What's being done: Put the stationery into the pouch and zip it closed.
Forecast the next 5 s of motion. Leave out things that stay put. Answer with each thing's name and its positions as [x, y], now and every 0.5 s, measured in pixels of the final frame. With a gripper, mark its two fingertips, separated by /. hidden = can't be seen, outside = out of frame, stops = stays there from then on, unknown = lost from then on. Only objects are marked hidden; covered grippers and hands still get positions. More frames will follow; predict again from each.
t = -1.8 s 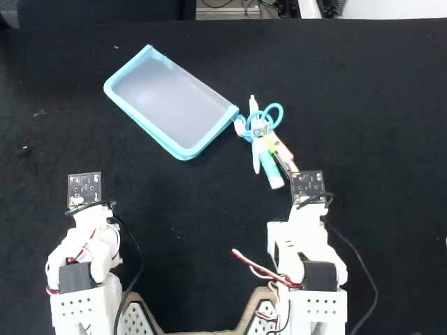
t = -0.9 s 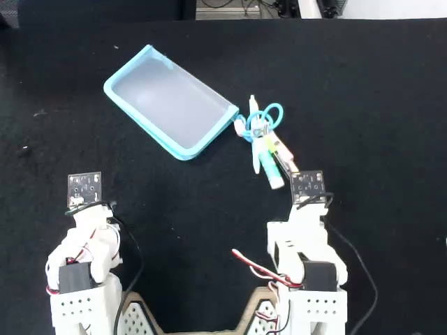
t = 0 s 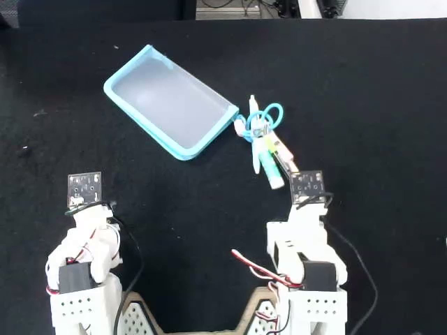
left gripper: [98, 241]/[109, 239] [98, 241]/[109, 239] [98, 241]/[109, 239] [78, 227]/[89, 225] [48, 185]/[59, 183] [32, 169]/[58, 161] [40, 170]/[73, 160] [66, 177]/[97, 168] [88, 185]/[117, 177] [94, 188]/[122, 181] [94, 188]/[122, 181]
right gripper: [293, 237]/[305, 237] [293, 237]/[305, 237] [282, 200]/[307, 205] [291, 192]/[318, 183] [306, 172]/[336, 162] [317, 166]/[350, 154] [309, 158]/[342, 147] [275, 145]/[303, 134] [247, 148]/[270, 133] [243, 146]/[260, 132] [245, 143]/[257, 132]

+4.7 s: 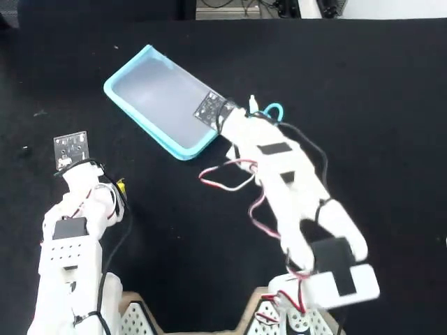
translucent blue zipper pouch: [170, 103] [170, 107] [169, 112] [168, 114] [168, 114] [168, 114] [168, 114] [168, 115] [170, 119] [178, 135] [178, 135]
right gripper: [244, 142]/[258, 129] [245, 144]/[256, 135] [247, 145]/[254, 140] [246, 187]/[254, 181] [232, 181]/[255, 169] [228, 177]/[251, 167] [229, 173]/[246, 166] [230, 169]/[242, 164] [233, 173]/[241, 169] [242, 199]/[250, 194] [240, 198]/[251, 193]

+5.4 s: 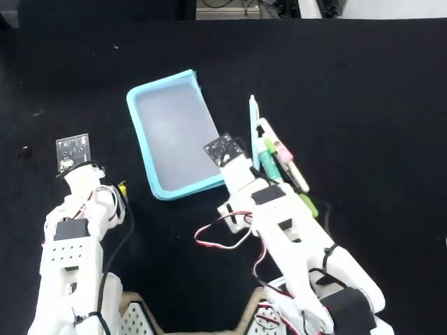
translucent blue zipper pouch: [178, 135] [187, 140] [192, 146] [194, 153] [194, 155] [194, 155] [194, 155] [194, 155] [194, 155] [199, 142] [192, 135]
left gripper: [95, 190]/[124, 183] [96, 192]/[124, 185] [96, 192]/[124, 185] [96, 192]/[124, 185] [96, 192]/[124, 185] [96, 192]/[124, 185] [96, 192]/[124, 185] [96, 192]/[124, 185] [96, 192]/[124, 185] [96, 192]/[124, 185] [90, 174]/[120, 167]
right gripper: [237, 202]/[249, 195] [257, 202]/[265, 198] [256, 207]/[264, 202] [257, 219]/[268, 210] [248, 221]/[266, 206] [241, 227]/[259, 209] [240, 230]/[256, 214] [246, 227]/[258, 216] [251, 224]/[260, 218] [262, 186]/[270, 181] [248, 161]/[256, 155]

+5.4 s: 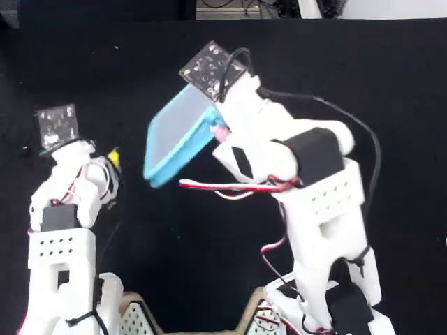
translucent blue zipper pouch: [184, 131] [177, 148] [170, 164] [165, 178] [162, 188] [159, 196] [159, 196] [159, 193] [166, 189] [169, 183] [173, 178]
left gripper: [85, 156]/[116, 149] [84, 154]/[116, 148] [84, 151]/[115, 146] [81, 150]/[114, 147] [75, 152]/[112, 152] [75, 155]/[115, 160] [98, 158]/[134, 176] [104, 157]/[134, 174] [106, 164]/[118, 167] [108, 158]/[126, 164] [109, 153]/[134, 160]
right gripper: [231, 142]/[240, 137] [216, 149]/[223, 142] [201, 155]/[207, 148] [190, 167]/[196, 160] [186, 188]/[191, 181] [184, 205]/[188, 198] [184, 205]/[188, 198] [188, 201]/[192, 194] [205, 185]/[210, 178] [210, 182]/[215, 175] [214, 179]/[221, 172]

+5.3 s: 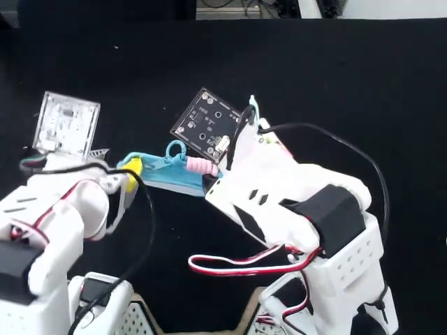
translucent blue zipper pouch: [175, 174] [171, 172] [168, 168] [168, 161] [169, 154] [172, 150] [169, 153] [158, 148] [161, 147] [167, 149] [166, 151]
left gripper: [110, 149]/[138, 158] [115, 147]/[130, 154] [116, 149]/[127, 154] [118, 149]/[128, 155] [121, 148]/[128, 155] [126, 146]/[132, 153] [124, 148]/[130, 155] [110, 145]/[117, 152] [115, 143]/[121, 150] [120, 142]/[127, 149] [121, 144]/[127, 151]
right gripper: [217, 177]/[224, 170] [217, 177]/[224, 170] [225, 172]/[232, 165] [238, 162]/[245, 155] [252, 152]/[259, 145] [259, 148]/[266, 141] [261, 150]/[268, 143] [267, 148]/[275, 141] [272, 146]/[285, 137] [273, 145]/[307, 133] [285, 144]/[317, 136]

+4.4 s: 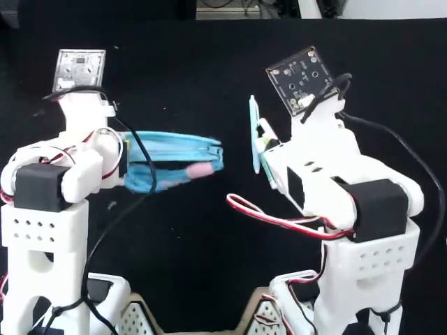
translucent blue zipper pouch: [168, 148] [166, 151] [165, 154] [164, 157] stops
small pink eraser: hidden [284, 152] hidden hidden hidden hidden [302, 149] hidden hidden hidden hidden
green and white glue stick: [269, 163] [269, 163] [270, 163] [271, 163] [273, 162] [276, 161] stops
left gripper: [120, 141]/[126, 148] [121, 144]/[127, 151] [120, 147]/[127, 154] [120, 150]/[126, 157] stops
right gripper: [270, 145]/[304, 132] [286, 143]/[318, 135] [278, 146]/[309, 138] [271, 149]/[299, 141] [273, 150]/[298, 143] [283, 150]/[304, 144] [293, 151]/[309, 146] [309, 160]/[324, 158] [324, 169]/[339, 169] [329, 174]/[343, 176] [328, 177]/[342, 179]

